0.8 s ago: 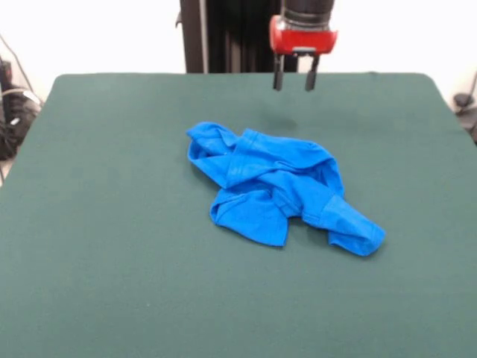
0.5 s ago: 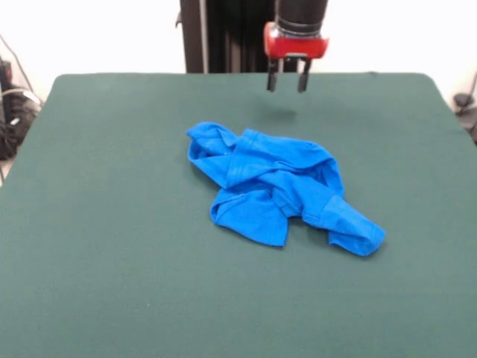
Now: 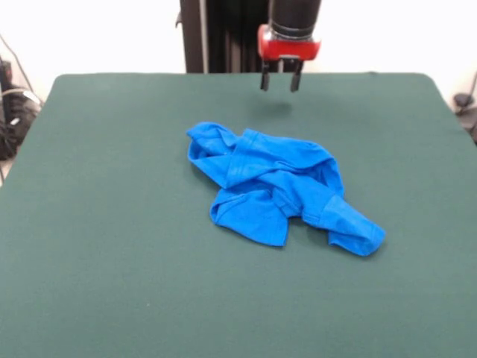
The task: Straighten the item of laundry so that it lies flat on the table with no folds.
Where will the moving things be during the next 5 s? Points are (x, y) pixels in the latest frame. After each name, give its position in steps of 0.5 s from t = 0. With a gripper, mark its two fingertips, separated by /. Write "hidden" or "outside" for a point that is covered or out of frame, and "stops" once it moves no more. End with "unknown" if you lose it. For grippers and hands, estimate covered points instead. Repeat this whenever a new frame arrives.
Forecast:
red robot gripper with black fingers: (264, 90)/(294, 92) (263, 92)/(293, 94) (260, 95)/(292, 98) (266, 88)/(300, 93) (257, 104)/(290, 113) (245, 120)/(275, 131) (240, 129)/(269, 138) (241, 130)/(269, 139) (248, 126)/(278, 138) (248, 129)/(279, 139) (242, 136)/(274, 149)

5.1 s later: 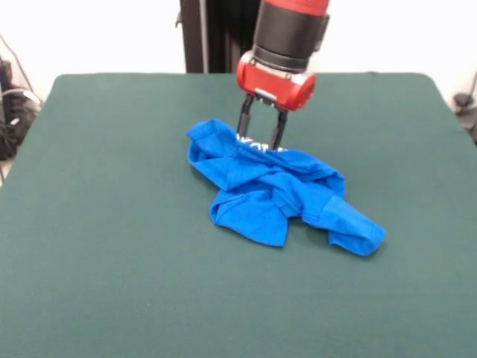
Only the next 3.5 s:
blue t-shirt: (281, 189) (281, 186) (279, 185) (288, 181) (297, 172) (303, 153) (307, 91) (307, 35)
red robot gripper with black fingers: (241, 138)/(272, 151) (227, 163)/(259, 178) (225, 177)/(255, 190) (241, 168)/(267, 181) (263, 154)/(278, 165) (276, 122)/(287, 134) (289, 55)/(301, 66) outside

